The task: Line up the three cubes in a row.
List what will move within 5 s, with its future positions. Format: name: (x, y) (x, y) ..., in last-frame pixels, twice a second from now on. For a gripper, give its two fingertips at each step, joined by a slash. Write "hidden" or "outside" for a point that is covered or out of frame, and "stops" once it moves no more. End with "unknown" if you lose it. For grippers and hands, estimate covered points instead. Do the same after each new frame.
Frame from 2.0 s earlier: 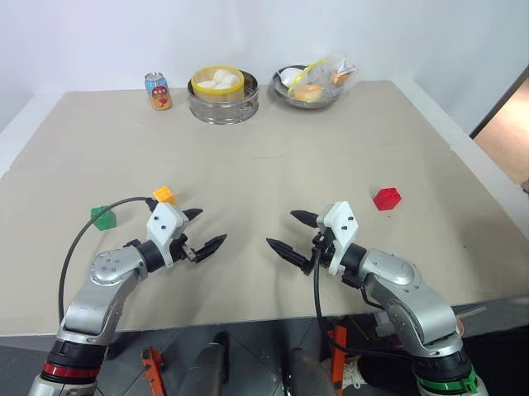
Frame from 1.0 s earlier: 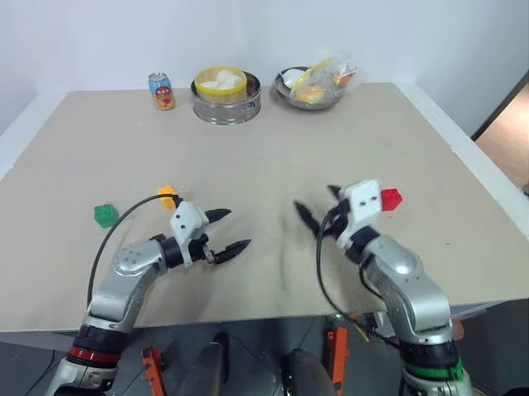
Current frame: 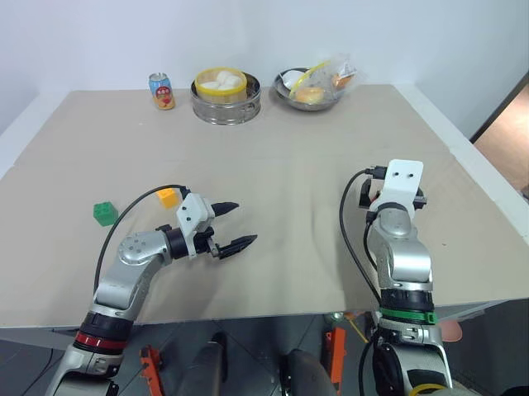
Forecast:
red cube: (388, 200) (386, 200) (386, 200) (388, 200) (366, 179) (310, 186) (283, 203) (277, 217) (283, 215) (285, 217) (283, 220)
left gripper: (240, 204)/(258, 235) (240, 204)/(258, 234) (249, 213)/(263, 249) (248, 210)/(264, 245) (246, 210)/(261, 244) (229, 215)/(247, 248) (218, 218)/(236, 250) (218, 218)/(235, 252) (219, 217)/(237, 251) (221, 217)/(238, 251) (200, 207)/(223, 235)
right gripper: (408, 186)/(368, 178) (410, 200)/(371, 190) (407, 199)/(370, 189) (398, 204)/(379, 196) (374, 181)/(354, 180) (313, 180)/(295, 189) (285, 196)/(268, 209) (278, 210)/(262, 223) (285, 207)/(268, 220) (288, 205)/(270, 221) (278, 195)/(258, 222)

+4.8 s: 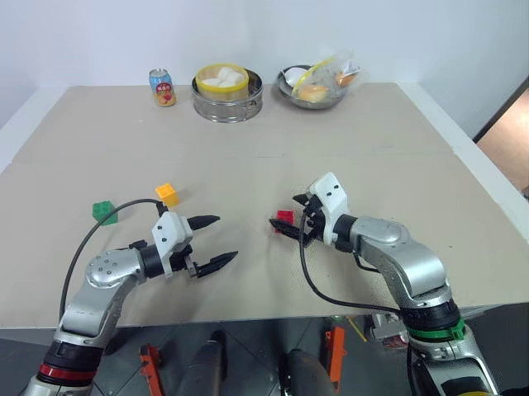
green cube: (104, 215) (104, 215) hidden (107, 212) (113, 211) (163, 205) (213, 200) (233, 213) (243, 219) stops
left gripper: (221, 217)/(238, 252) (169, 192)/(200, 211) (122, 188)/(162, 194) (91, 199)/(131, 199) (95, 203)/(131, 204) (152, 199)/(176, 207) (210, 194)/(221, 210) (230, 206)/(238, 223) (241, 211)/(247, 228) (242, 211)/(248, 228) (244, 208)/(247, 234)
right gripper: (293, 197)/(269, 219) (255, 191)/(241, 225) (238, 189)/(229, 230) (237, 190)/(228, 231) (242, 191)/(232, 232) (257, 195)/(246, 236) (272, 200)/(260, 240) stops

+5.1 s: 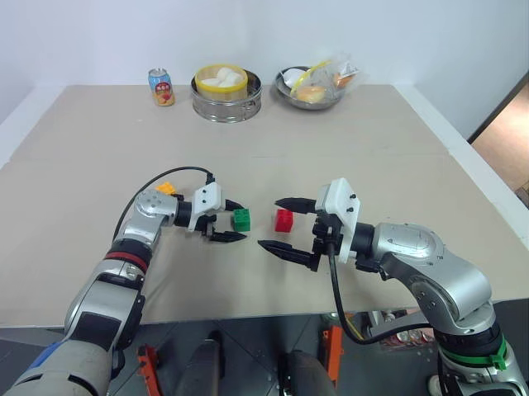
yellow cube: (166, 192) (166, 192) (166, 192) (167, 192) (170, 192) (170, 192) (171, 193) (162, 186) (195, 199) (202, 216) (202, 219)
left gripper: (245, 208)/(247, 236) (218, 180)/(230, 213) (154, 169)/(190, 182) (125, 181)/(168, 179) (139, 185)/(179, 183) (143, 188)/(182, 186) (156, 191)/(181, 190) (150, 188)/(171, 187) (187, 198)/(200, 208) (197, 211)/(203, 225) (197, 212)/(202, 227)
right gripper: (274, 202)/(257, 241) (272, 200)/(255, 239) (266, 196)/(252, 236) (264, 198)/(252, 238) (266, 198)/(254, 238) (266, 198)/(254, 238) (266, 197)/(253, 237) (265, 196)/(252, 237) (263, 198)/(251, 239) (263, 205)/(251, 247) (271, 206)/(257, 247)

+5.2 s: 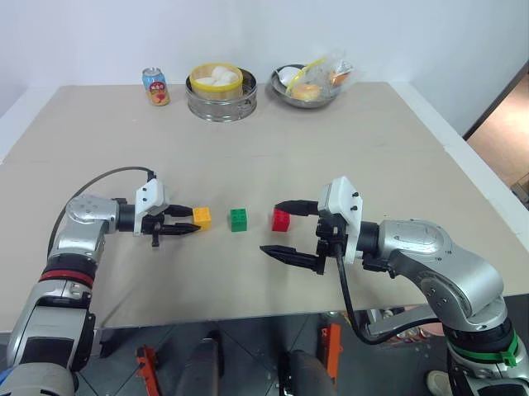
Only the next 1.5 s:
left gripper: (197, 211)/(202, 227) (194, 213)/(199, 229) (181, 208)/(186, 236) (177, 185)/(197, 212)
right gripper: (274, 205)/(260, 247) (274, 205)/(260, 247) (274, 201)/(258, 241) (302, 178)/(277, 210)

